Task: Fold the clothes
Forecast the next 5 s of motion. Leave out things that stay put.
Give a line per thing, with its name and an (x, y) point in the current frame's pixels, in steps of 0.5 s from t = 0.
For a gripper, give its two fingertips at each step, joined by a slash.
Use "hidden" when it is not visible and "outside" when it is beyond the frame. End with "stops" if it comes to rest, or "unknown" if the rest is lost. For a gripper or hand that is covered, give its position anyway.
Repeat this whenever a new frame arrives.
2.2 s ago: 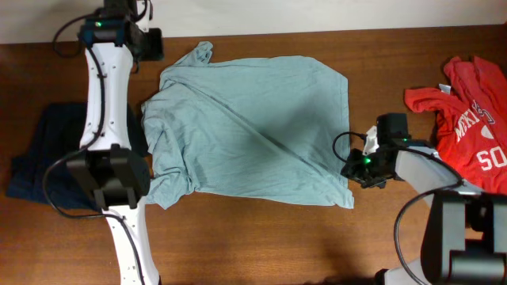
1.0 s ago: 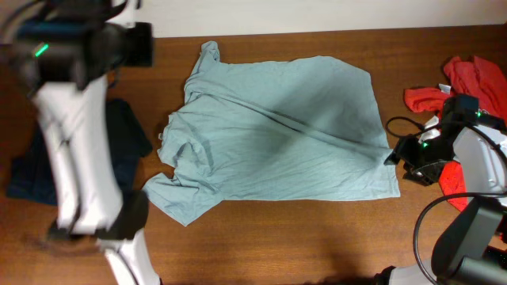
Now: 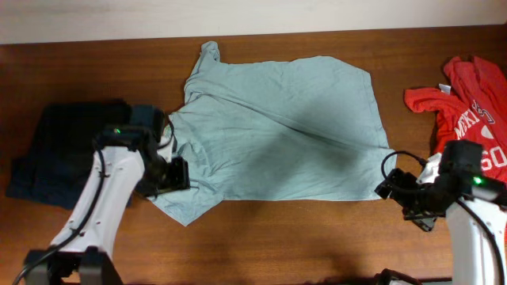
light teal t-shirt: (277, 134) (277, 134) (277, 134) (275, 138) (275, 146) (278, 151) (281, 156) (281, 158) (281, 158) (278, 156) (271, 151)
robot's left gripper: (167, 194)/(190, 189) (176, 214)/(197, 208) (191, 221)/(191, 221) (192, 236)/(192, 236) (184, 248)/(184, 248) (176, 242)/(182, 239) (159, 152)/(179, 149) (180, 124)/(201, 125) (178, 104)/(198, 106) (190, 107)/(193, 108) (167, 76)/(167, 76)
robot's right gripper: (376, 189)/(403, 212) (373, 181)/(398, 203) (374, 178)/(398, 200) (378, 187)/(396, 205) (385, 208)/(385, 208) (393, 214)/(398, 218) (396, 176)/(417, 195) (376, 159)/(397, 173) (372, 153)/(393, 167) (356, 151)/(377, 163) (374, 166)/(376, 167)

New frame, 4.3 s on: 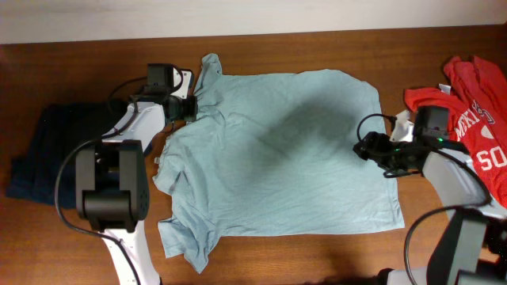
light teal t-shirt: (281, 158) (274, 153) (266, 148) (267, 149) (268, 150) (276, 150) (285, 149) (293, 148) (293, 148) (292, 148) (284, 146)
robot's left gripper: (185, 106)/(196, 107) (179, 96)/(180, 96) (155, 78)/(173, 78) (151, 107)/(174, 107) (151, 99)/(168, 98) (170, 104)/(185, 105) (170, 102)/(186, 103) (165, 90)/(192, 92) (186, 57)/(208, 62) (216, 72)/(230, 75) (226, 76)/(227, 77)
robot's right gripper: (355, 148)/(376, 159) (371, 164)/(376, 168) (373, 165)/(378, 168) (379, 172)/(389, 178) (381, 129)/(387, 132) (355, 121)/(355, 121) (373, 116)/(373, 116) (382, 113)/(395, 121) (371, 94)/(388, 104) (331, 113)/(349, 119) (331, 118)/(349, 124)

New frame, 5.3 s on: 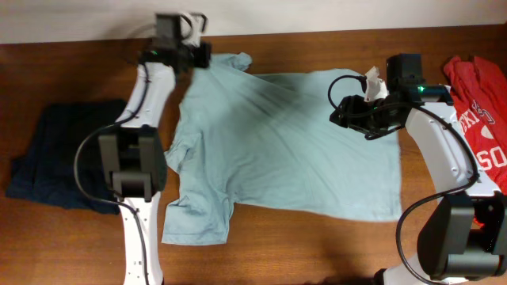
light teal t-shirt: (279, 144) (266, 136) (265, 135) (264, 135) (264, 135) (263, 135) (263, 135) (263, 135) (266, 136) (274, 138) (276, 141)
robot's left gripper: (211, 52)/(211, 52) (180, 49)/(197, 51) (169, 84)/(193, 85) (166, 102)/(185, 99) (139, 162)/(165, 158) (164, 222)/(186, 215) (169, 244)/(191, 234) (165, 236)/(189, 220) (178, 236)/(178, 236) (163, 204)/(163, 204) (152, 214)/(152, 214)
robot's right gripper: (331, 118)/(349, 124) (336, 123)/(356, 130) (372, 155)/(399, 170) (361, 183)/(387, 198) (358, 183)/(383, 198) (366, 183)/(367, 184) (365, 186)/(366, 186) (365, 186)/(366, 187) (366, 183)/(367, 184) (400, 186)/(401, 186) (401, 204)/(402, 205)

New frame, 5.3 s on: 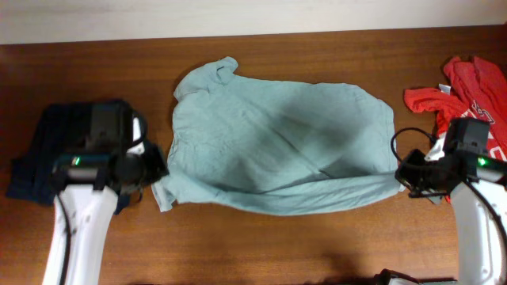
light teal t-shirt: (278, 143) (274, 137) (274, 135) stops
robot's left gripper: (156, 172)/(156, 172) (165, 132)/(165, 132) (167, 120)/(167, 120) (156, 122)/(156, 122) (148, 117)/(149, 117) (151, 135)/(169, 130) (166, 106)/(186, 106) (175, 71)/(195, 72) (192, 67)/(210, 69) (206, 75)/(206, 75) (198, 56)/(210, 59)
robot's right gripper: (399, 176)/(402, 178) (383, 153)/(387, 157) (384, 138)/(387, 141) (390, 144)/(392, 146) (389, 139)/(397, 150) (389, 150)/(404, 168) (369, 134)/(384, 146) (375, 86)/(400, 95) (366, 91)/(389, 101) (368, 96)/(390, 106) (365, 103)/(388, 113)

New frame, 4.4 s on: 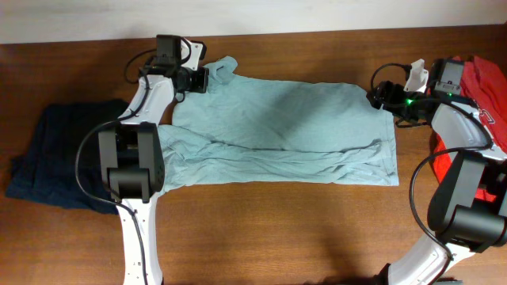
light teal t-shirt: (273, 131) (273, 131) (273, 131) (274, 133) (277, 139) (278, 142) (279, 143) stops
robot's left gripper: (206, 77)/(206, 77) (200, 63)/(205, 64) (203, 65)/(219, 69) (209, 77)/(209, 77) (216, 98)/(216, 98) (199, 108)/(218, 112) (171, 102)/(197, 107) (188, 101)/(214, 114) (203, 120)/(203, 120) (190, 144)/(197, 146) (194, 102)/(217, 111)
robot's right gripper: (368, 95)/(390, 105) (366, 101)/(388, 112) (360, 113)/(381, 126) stops

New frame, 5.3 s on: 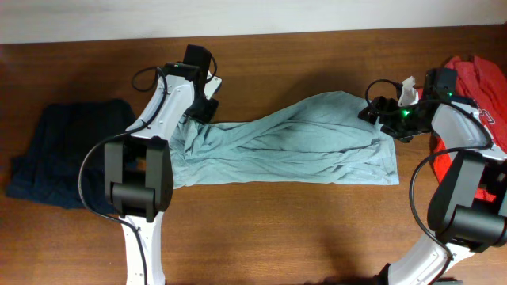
light teal t-shirt: (281, 146) (281, 146) (281, 146) (281, 146) (281, 146) (284, 146) (285, 146) (285, 146) (285, 148) (284, 151) (284, 157)
robot's left gripper: (196, 114)/(205, 118) (174, 108)/(175, 108) (167, 129)/(178, 132) (191, 123)/(213, 130) (206, 136)/(206, 136) (229, 145)/(229, 145) (229, 154)/(229, 154) (226, 155)/(226, 155) (227, 153)/(227, 153) (227, 152)/(227, 152) (218, 156)/(218, 156)
robot's right gripper: (359, 115)/(381, 128) (359, 115)/(381, 128) (359, 115)/(381, 128) (359, 115)/(381, 128) (359, 115)/(381, 128) (359, 115)/(382, 128) (373, 77)/(399, 87) (365, 95)/(385, 103) (371, 107)/(371, 107) (384, 111)/(385, 111) (400, 142)/(401, 142)

